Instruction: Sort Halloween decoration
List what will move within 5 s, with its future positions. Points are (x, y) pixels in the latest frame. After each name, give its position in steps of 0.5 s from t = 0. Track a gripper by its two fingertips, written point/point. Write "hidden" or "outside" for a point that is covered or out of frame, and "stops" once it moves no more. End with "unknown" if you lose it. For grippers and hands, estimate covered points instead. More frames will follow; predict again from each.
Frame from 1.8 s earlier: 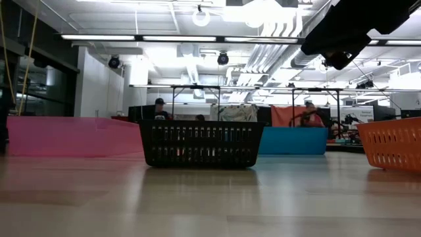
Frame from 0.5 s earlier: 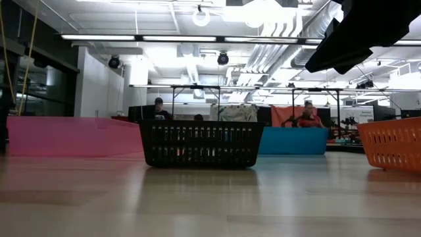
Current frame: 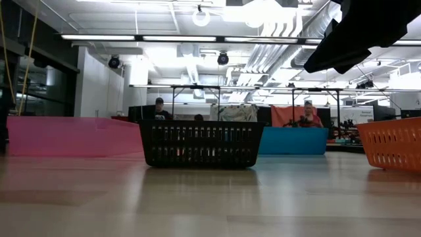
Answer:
robot's left gripper: outside outside outside (154, 75)/(154, 75) (215, 52)/(215, 52) (210, 51)/(210, 51) (244, 63)/(244, 63) (252, 105)/(252, 105) (242, 121)/(242, 121) (244, 121)/(244, 121) (242, 121)/(247, 121)
robot's right gripper: (312, 64)/(309, 68) (312, 65)/(309, 69) (310, 65)/(307, 69) (309, 66)/(306, 69) (298, 67)/(296, 69) (293, 64)/(291, 66) (282, 64)/(282, 65) stops

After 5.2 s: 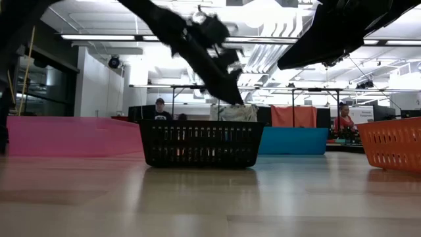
robot's left gripper: (234, 105)/(240, 104) (209, 60)/(211, 53) (164, 35)/(159, 26) (162, 34)/(156, 25) (162, 37)/(156, 30) (169, 23)/(165, 19) (170, 25)/(167, 21) (171, 27)/(168, 24) stops
robot's right gripper: (279, 65)/(279, 66) (279, 65)/(279, 67) (263, 60)/(264, 62) (256, 55)/(257, 59) outside outside outside outside outside outside outside

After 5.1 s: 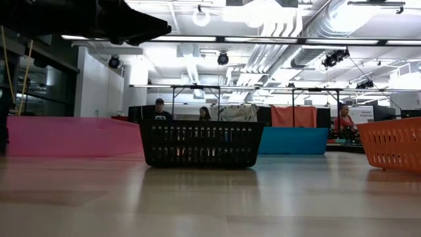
orange plastic basket: (413, 144) (413, 144) (413, 144) (413, 144) (413, 144) (413, 144) (414, 141) (413, 132) (404, 144) stops

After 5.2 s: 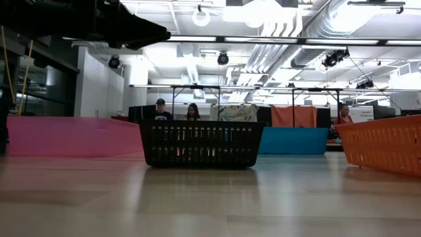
robot's right gripper: outside outside outside outside (413, 123)/outside (420, 138)/outside outside outside outside outside outside

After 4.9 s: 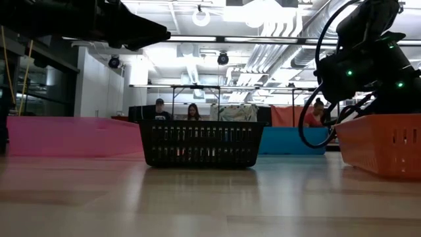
robot's left gripper: (170, 34)/(167, 30) (170, 34)/(167, 30) (170, 34)/(167, 31) (170, 34)/(167, 30) (170, 34)/(167, 30) (166, 14)/(161, 3) (168, 28)/(167, 19) (167, 28)/(166, 19) (166, 40)/(165, 32) (166, 40)/(165, 32) (165, 45)/(164, 36)
robot's right gripper: outside outside outside outside (288, 83)/(288, 83) (254, 62)/(254, 62) (252, 36)/(252, 36) (252, 82)/(252, 82) (252, 124)/(252, 124) (250, 122)/(258, 123) (250, 88)/(253, 94)

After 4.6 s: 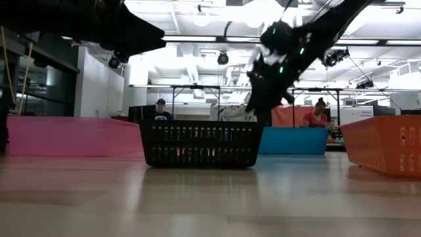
robot's left gripper: (165, 42)/(164, 34) (165, 45)/(164, 36) (165, 43)/(164, 35) (164, 48)/(163, 40) (164, 48)/(163, 40) (165, 43)/(164, 35) (163, 52)/(162, 46) (166, 37)/(165, 30) (169, 52)/(172, 47) (174, 113)/(179, 111) (171, 139)/(177, 140)
robot's right gripper: (245, 113)/(253, 115) (266, 91)/(267, 95) (310, 101)/(310, 101) (339, 126)/(339, 126) (389, 134)/(389, 134) (317, 108)/(317, 108) (282, 97)/(282, 97) (261, 30)/(261, 30) (253, 21)/(253, 21) (252, 28)/(252, 28) (252, 33)/(252, 33)

